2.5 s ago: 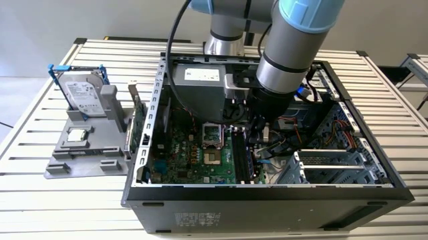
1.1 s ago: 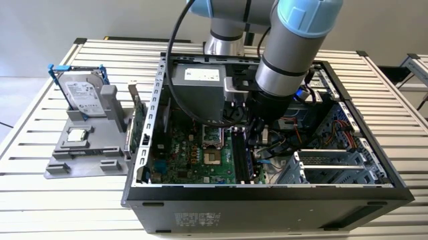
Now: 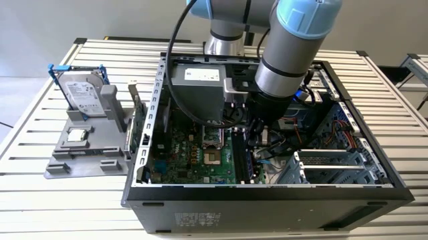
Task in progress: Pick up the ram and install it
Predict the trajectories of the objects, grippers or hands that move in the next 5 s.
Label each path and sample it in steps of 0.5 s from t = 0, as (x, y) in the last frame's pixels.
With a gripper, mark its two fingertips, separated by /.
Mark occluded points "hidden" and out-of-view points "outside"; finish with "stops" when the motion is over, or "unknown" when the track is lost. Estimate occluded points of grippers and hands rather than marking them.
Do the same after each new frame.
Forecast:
gripper: (249, 147)/(249, 147) (248, 148)/(248, 148) (248, 148)/(248, 148) (248, 148)/(248, 148) (249, 147)/(249, 147) (249, 145)/(249, 145) (250, 144)/(250, 144) (251, 141)/(251, 141) (251, 139)/(251, 139) (252, 137)/(252, 137) (253, 135)/(253, 135)

